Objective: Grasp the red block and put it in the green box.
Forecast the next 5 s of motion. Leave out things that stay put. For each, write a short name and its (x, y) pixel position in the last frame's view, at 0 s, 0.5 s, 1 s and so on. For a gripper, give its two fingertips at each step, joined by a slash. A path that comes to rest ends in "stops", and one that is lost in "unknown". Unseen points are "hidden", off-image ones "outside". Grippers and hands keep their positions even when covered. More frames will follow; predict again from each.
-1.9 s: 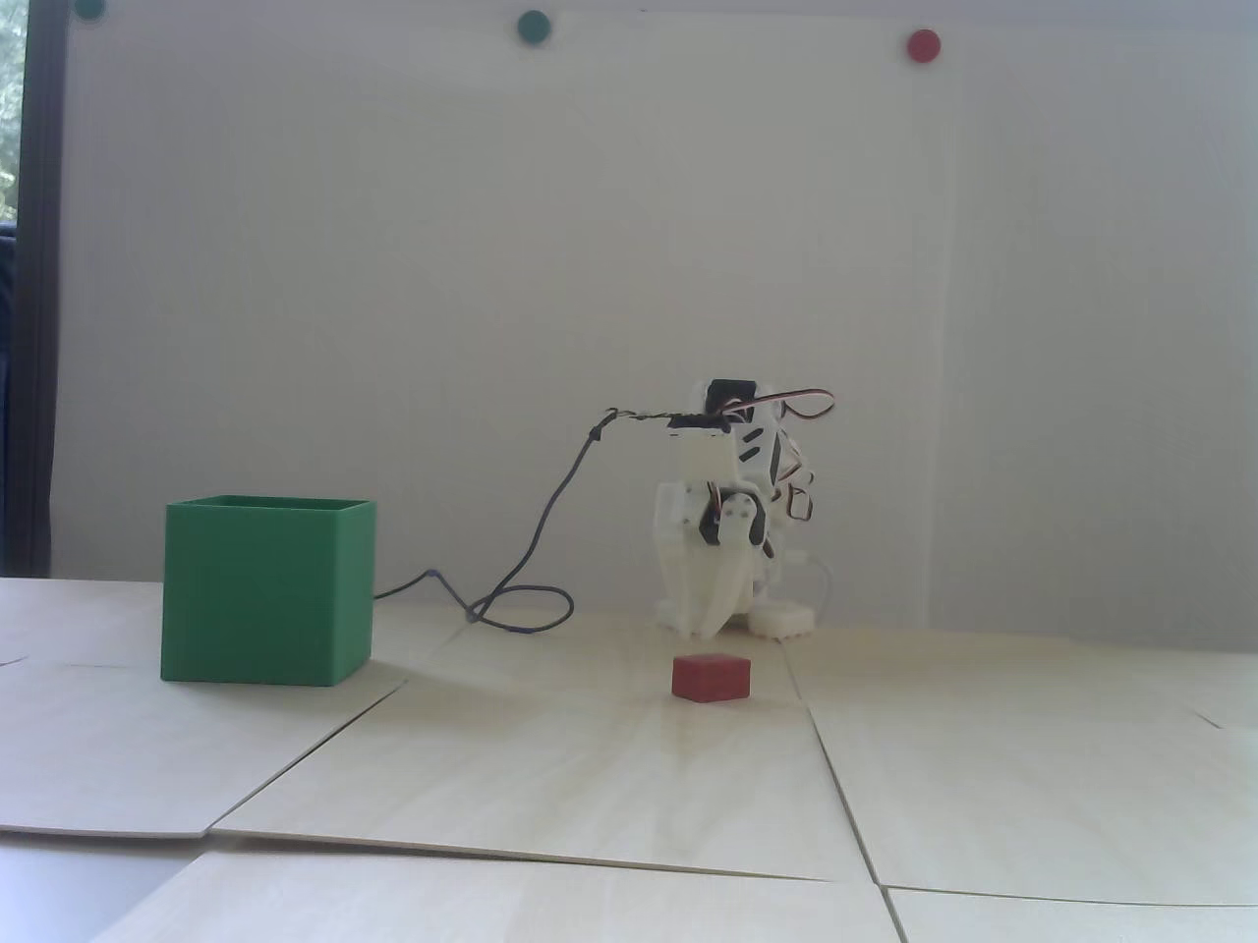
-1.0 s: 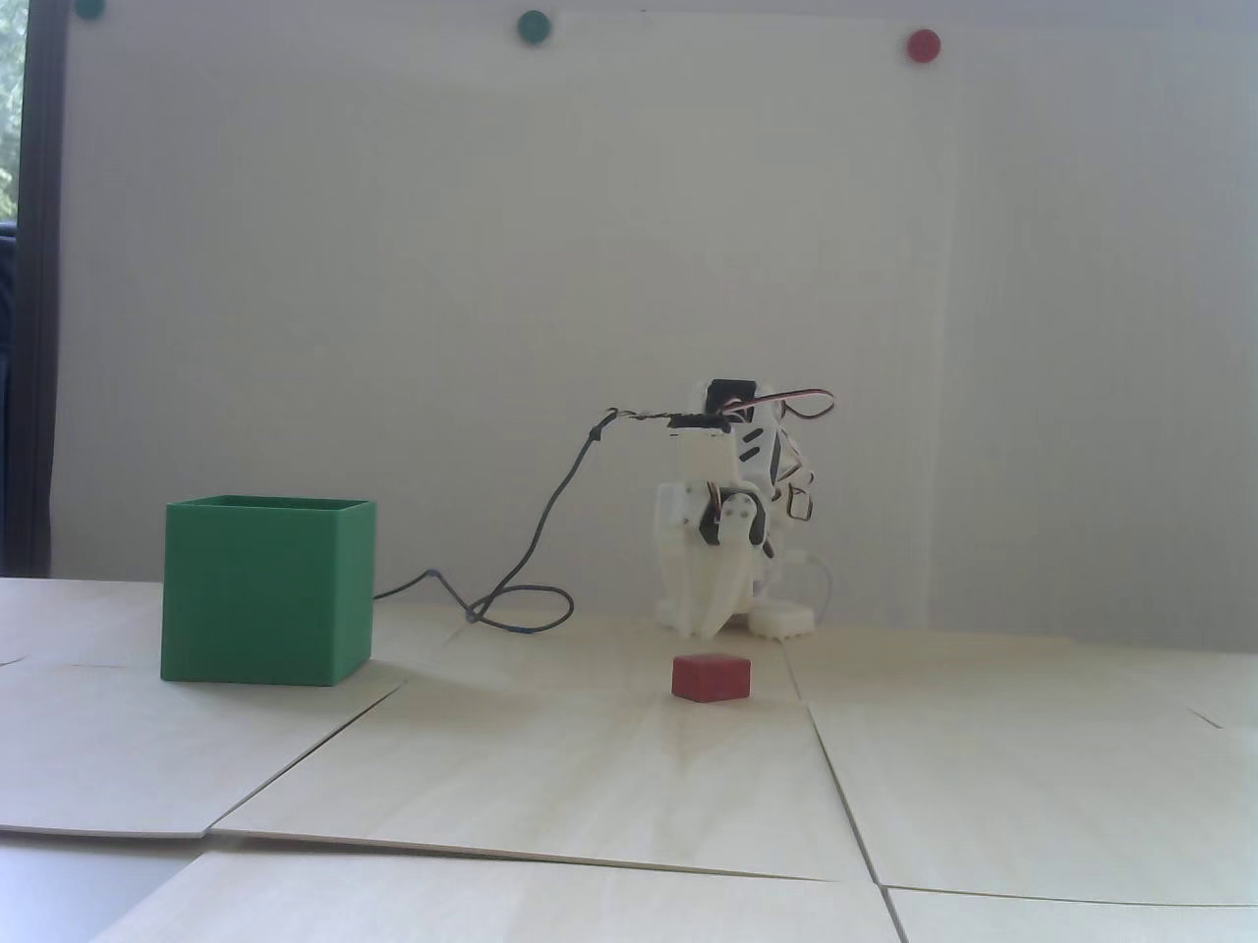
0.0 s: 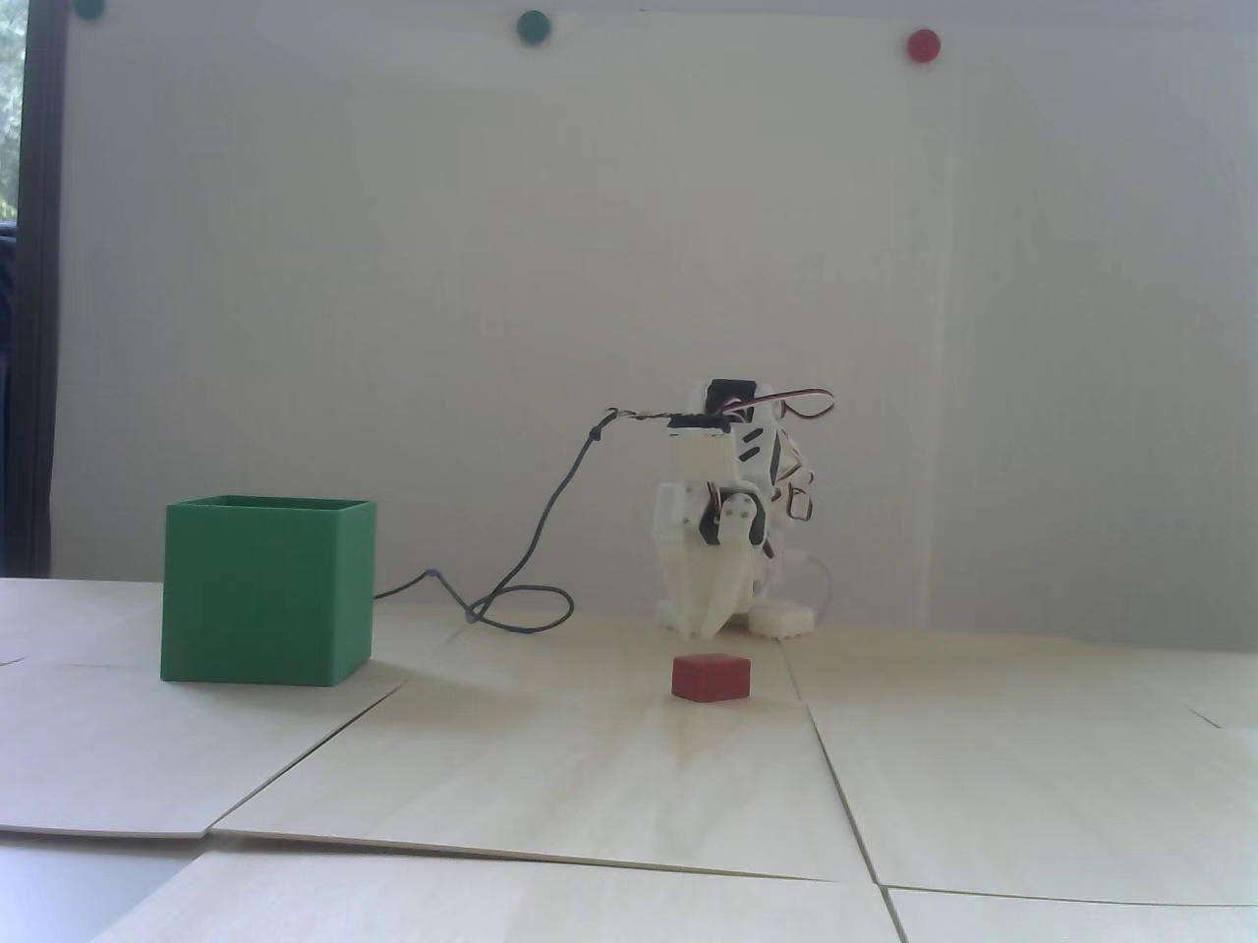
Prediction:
gripper: (707, 625)/(707, 625) (707, 625)/(707, 625) (707, 625)/(707, 625) (711, 583)/(711, 582) (690, 549)/(690, 548) (685, 575)/(682, 567) (686, 586)/(687, 581) (668, 595)/(668, 590) (662, 588)/(662, 582) (650, 587)/(647, 581) (641, 605)/(632, 600)

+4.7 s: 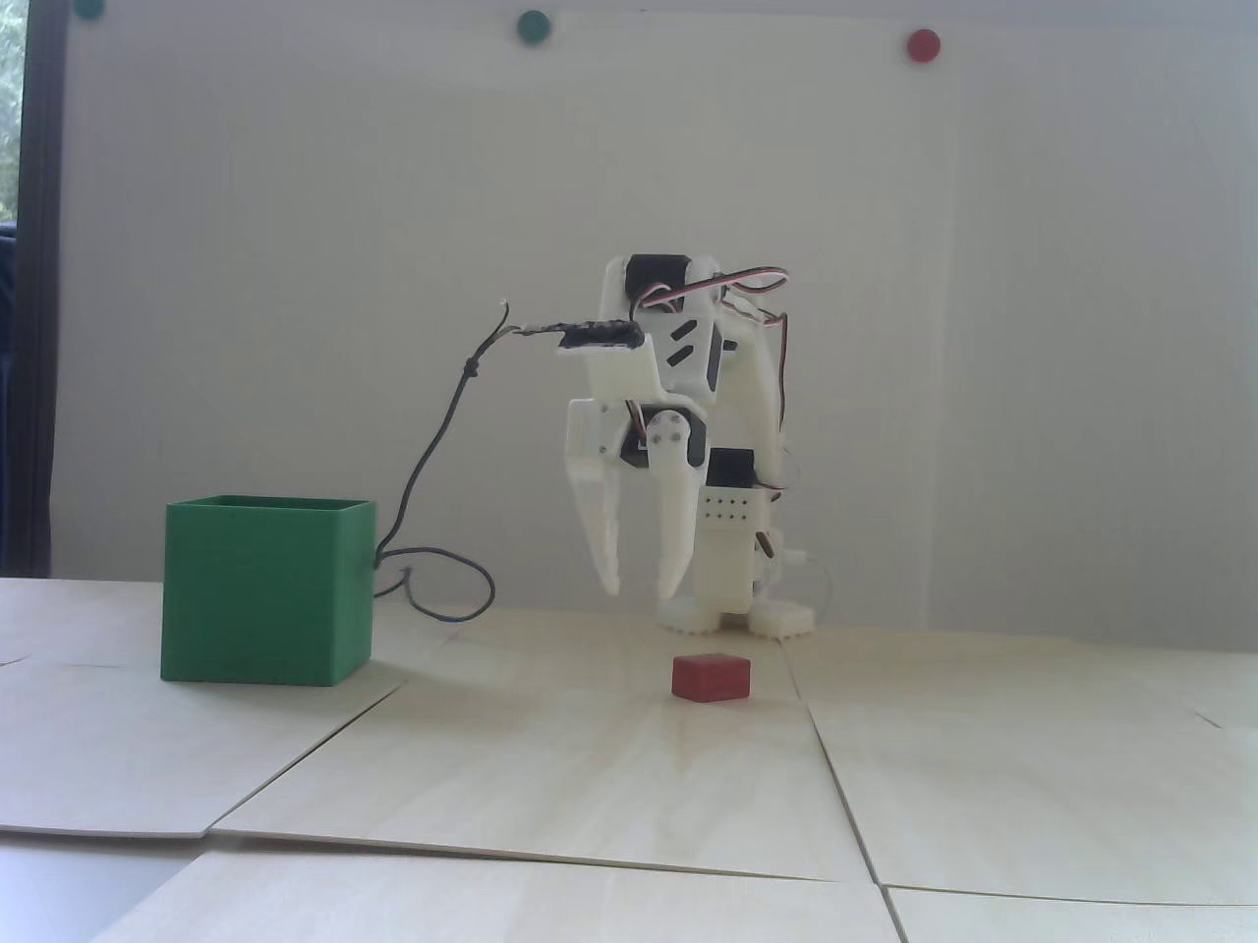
gripper: (647, 587)/(642, 581) (633, 638)/(624, 634) (626, 613)/(616, 607) (626, 613)/(616, 607) (617, 616)/(606, 609) (621, 618)/(610, 612) (629, 633)/(618, 630) (599, 600)/(588, 595) (605, 594)/(595, 591) (635, 597)/(627, 594) (681, 602)/(677, 600)

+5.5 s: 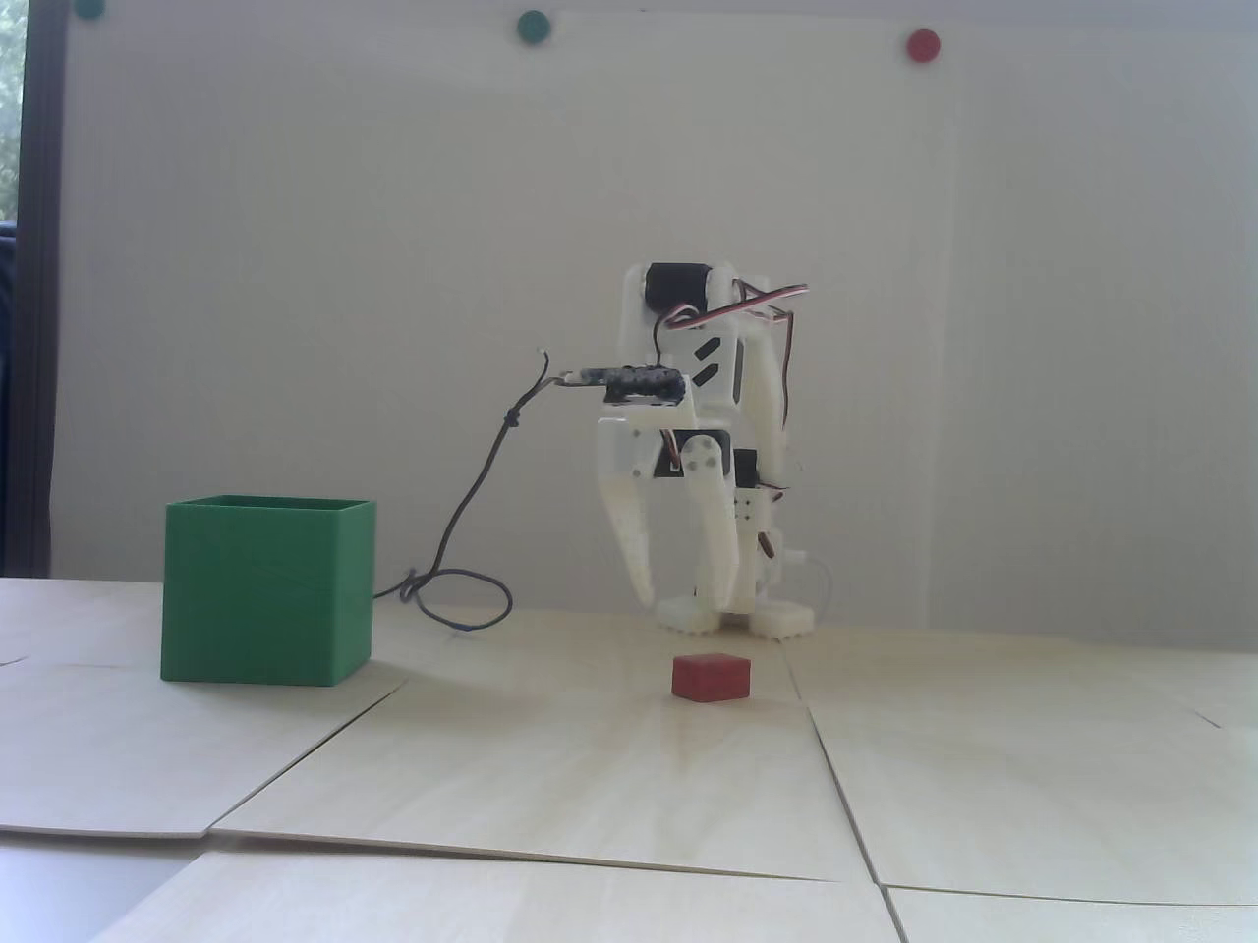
gripper: (681, 604)/(676, 602) (676, 604)/(687, 602) (676, 604)/(688, 603) (705, 612)/(723, 613) (715, 632)/(734, 636) (715, 624)/(734, 626) (715, 618)/(739, 624) (715, 611)/(739, 615) (713, 632)/(738, 635) (714, 608)/(740, 611) (714, 608)/(741, 611)

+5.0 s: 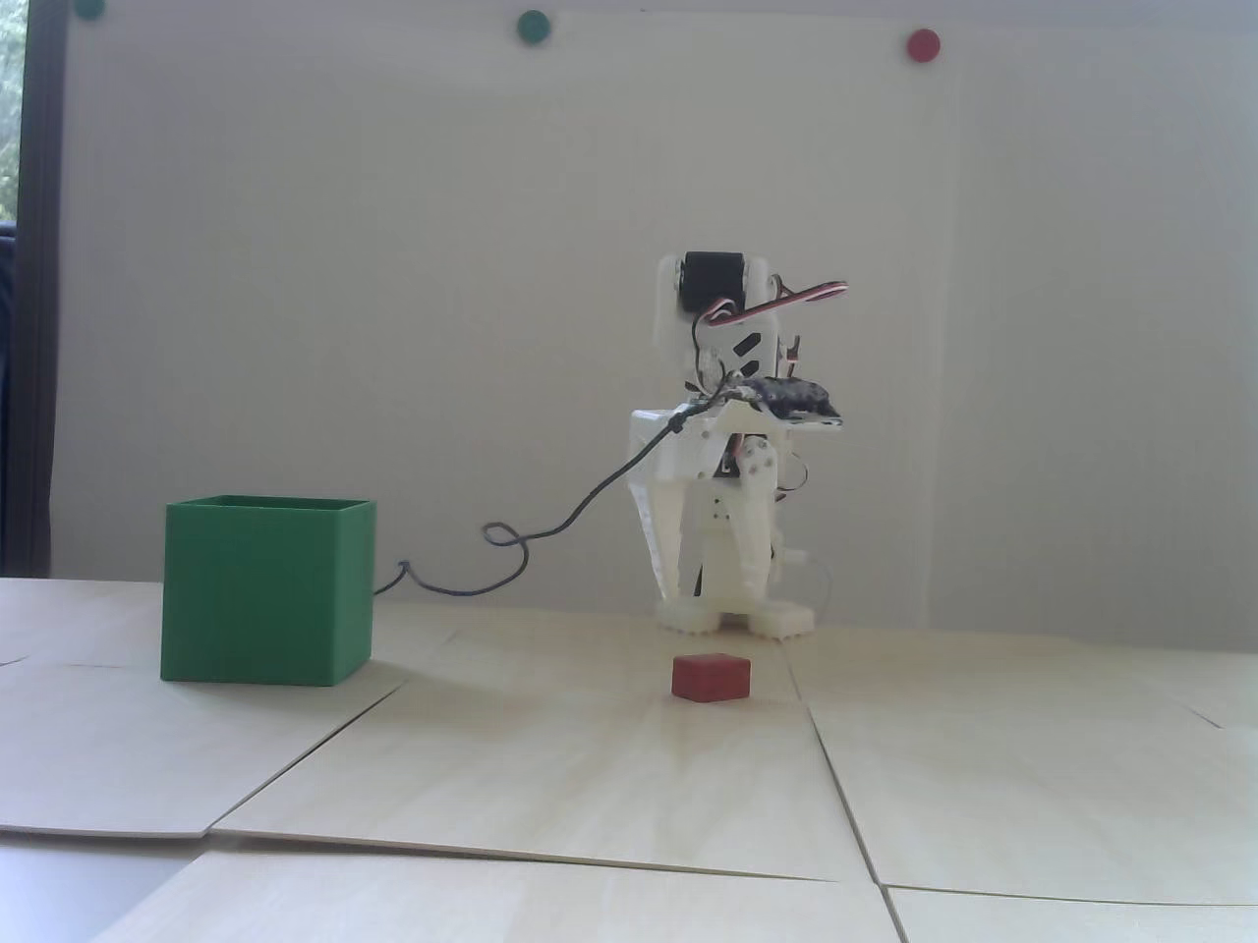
red block: (712, 678) (712, 678) (712, 678) (712, 678) (712, 678) (712, 678) (654, 614) (542, 466) (452, 438) (370, 446) (305, 452)
gripper: (714, 608)/(741, 611) (713, 610)/(743, 613) (711, 647)/(741, 652) (709, 684)/(738, 693) (708, 698)/(738, 708) (710, 701)/(726, 707) (670, 651)/(683, 653) (545, 448)/(547, 436) (411, 406)/(401, 390) (302, 422)/(290, 401) (308, 432)/(297, 412)

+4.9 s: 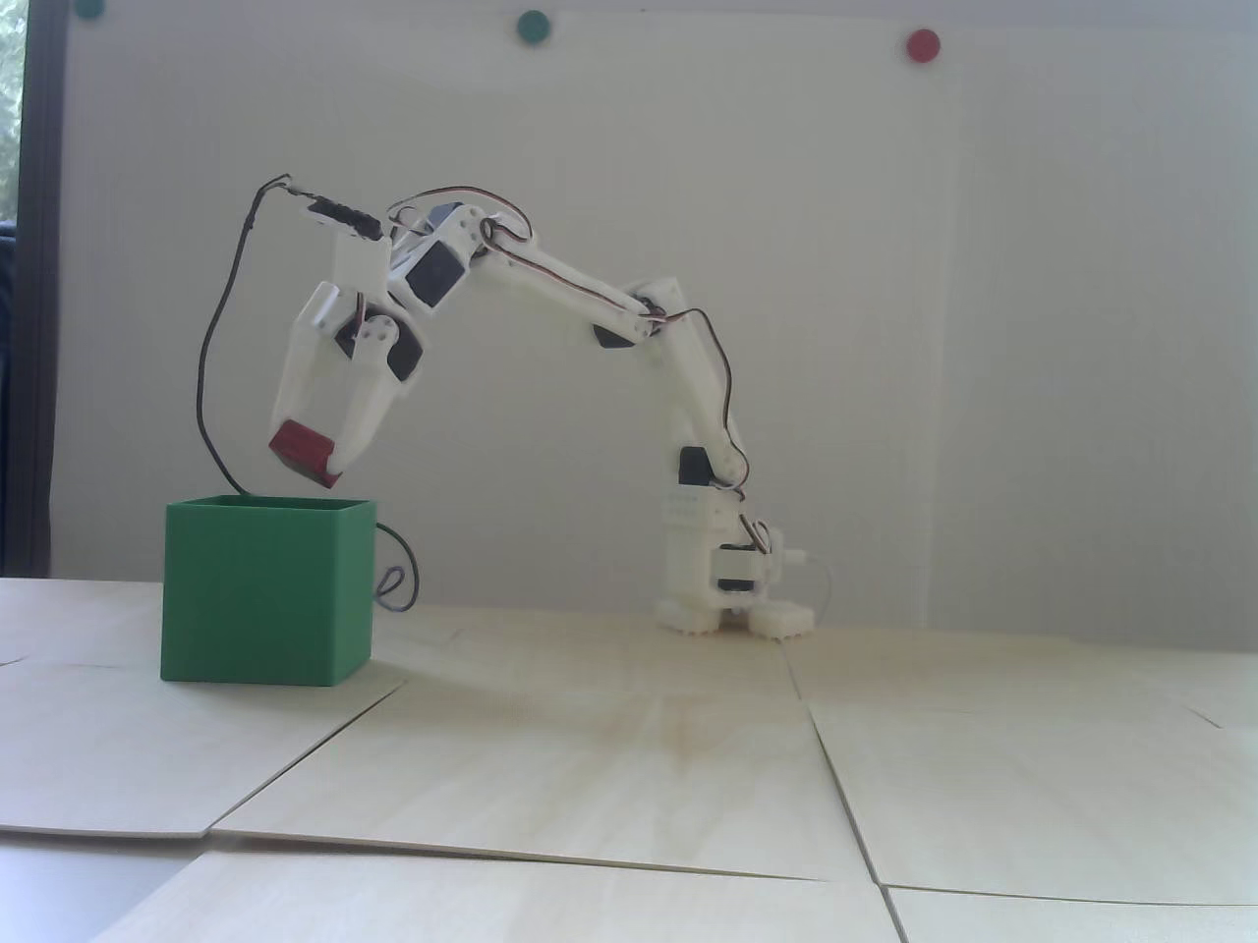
gripper: (303, 431)/(291, 411) (327, 442)/(316, 422) (326, 442)/(314, 419) (336, 426)/(324, 403) (515, 406)/(515, 405) (640, 558)/(640, 557) (677, 638)/(677, 638) (699, 637)/(698, 637) stops

